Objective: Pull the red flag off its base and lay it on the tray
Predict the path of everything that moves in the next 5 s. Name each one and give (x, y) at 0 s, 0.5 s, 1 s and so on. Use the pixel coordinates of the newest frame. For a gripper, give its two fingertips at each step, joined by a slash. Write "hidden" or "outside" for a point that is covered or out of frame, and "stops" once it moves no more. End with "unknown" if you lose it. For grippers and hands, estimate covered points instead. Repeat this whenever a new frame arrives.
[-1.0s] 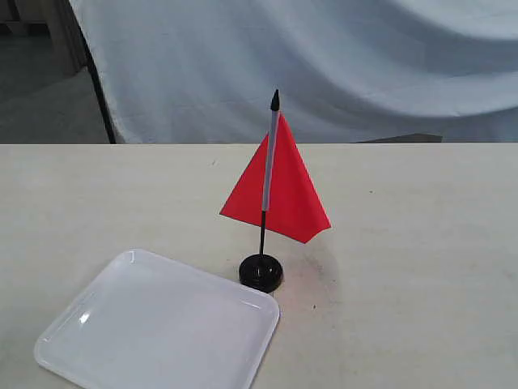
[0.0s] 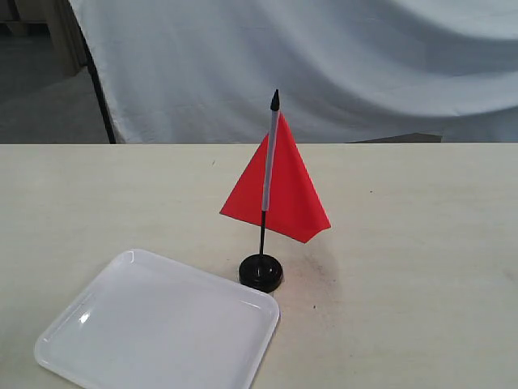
red flag on black pole: (275, 185) (275, 185) (275, 185) (272, 184) (258, 183) (243, 170) (226, 180) (197, 239) (183, 297) (185, 307) (187, 312)
robot's right gripper: outside outside (412, 205)/(412, 205) (304, 260)/(308, 257) (242, 251)/(290, 211) (253, 235)/(256, 232) (261, 181)/(264, 178) (219, 247)/(223, 243) (232, 358)/(235, 353) (209, 359)/(212, 354) (204, 362)/(234, 313)

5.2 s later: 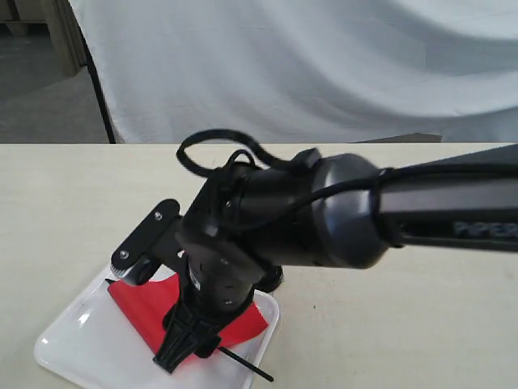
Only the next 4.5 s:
robot's right gripper: (197, 335)/(231, 286) (294, 278)/(295, 278) outside outside outside outside outside outside outside outside

